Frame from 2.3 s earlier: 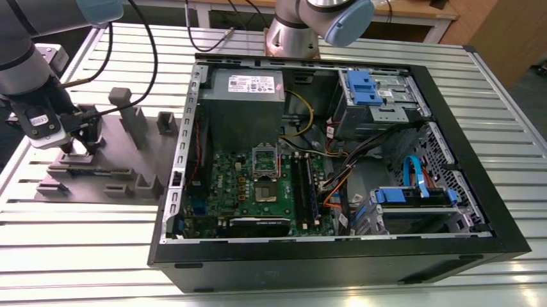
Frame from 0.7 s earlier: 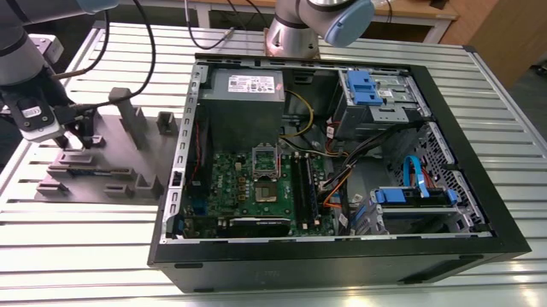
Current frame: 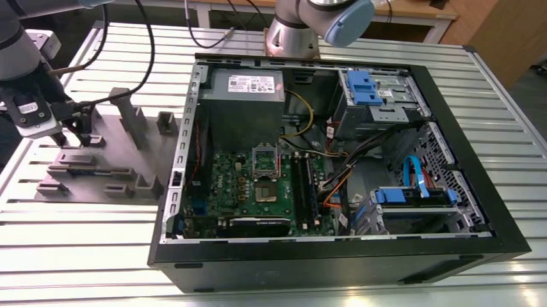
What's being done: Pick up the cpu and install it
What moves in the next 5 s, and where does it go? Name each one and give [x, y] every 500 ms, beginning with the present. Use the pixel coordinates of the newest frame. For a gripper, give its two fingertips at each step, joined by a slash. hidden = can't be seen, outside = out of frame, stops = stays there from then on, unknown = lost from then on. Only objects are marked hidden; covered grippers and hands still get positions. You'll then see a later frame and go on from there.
silver square CPU: [71, 138] [69, 137] [68, 134] [67, 133] [67, 133] [67, 133] [66, 132] [65, 131] [64, 130] stops
gripper: [90, 148]/[68, 148] [88, 146]/[66, 145] [86, 144]/[64, 143] [85, 142]/[63, 142] [85, 142]/[63, 142] [85, 142]/[63, 142] [85, 142]/[63, 142] [84, 140]/[61, 140] [83, 139]/[60, 139] stops

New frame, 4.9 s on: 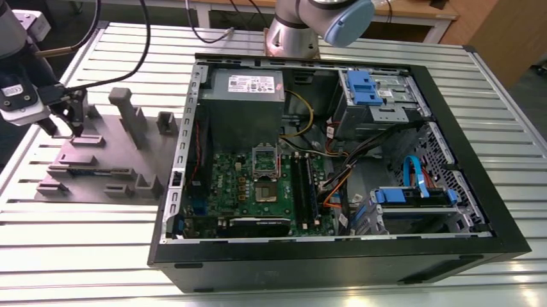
silver square CPU: [63, 129] [58, 122] [53, 116] [47, 110] [42, 104] [39, 101] [36, 97] [33, 94] [30, 90] [25, 84] [20, 78]
gripper: [82, 138]/[59, 138] [78, 133]/[55, 133] [72, 125]/[48, 125] [64, 116]/[39, 115] [62, 112]/[36, 112] [61, 111]/[36, 111] [60, 110]/[35, 110] [59, 109]/[33, 108] [51, 100]/[24, 99] [47, 94]/[20, 94] [42, 88]/[14, 88]

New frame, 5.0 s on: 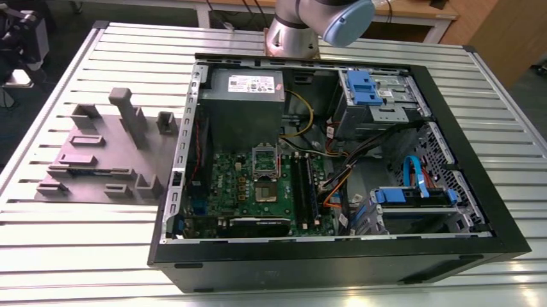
silver square CPU: [20, 78] [19, 76] [18, 73] [17, 70] stops
gripper: [42, 88]/[14, 88] [37, 82]/[8, 81] [35, 80]/[6, 79] [39, 80]/[10, 80] stops

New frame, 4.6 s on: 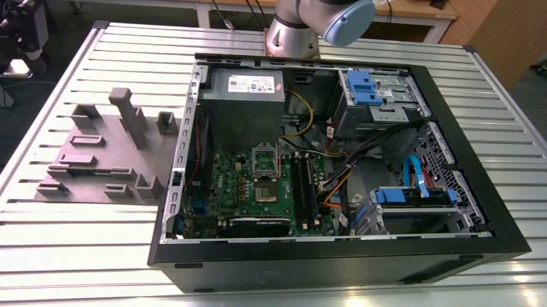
silver square CPU: [18, 67] [19, 68] [20, 68] [22, 68] [23, 68] [23, 68] [24, 68] [28, 68] [30, 68] [32, 67] [35, 65]
gripper: [41, 79]/[11, 78] [42, 79]/[12, 78] [44, 79]/[14, 78] [45, 79]/[16, 78] [45, 79]/[16, 78] [45, 79]/[16, 78] [46, 79]/[17, 78] [49, 79]/[20, 78] [54, 79]/[25, 78] stops

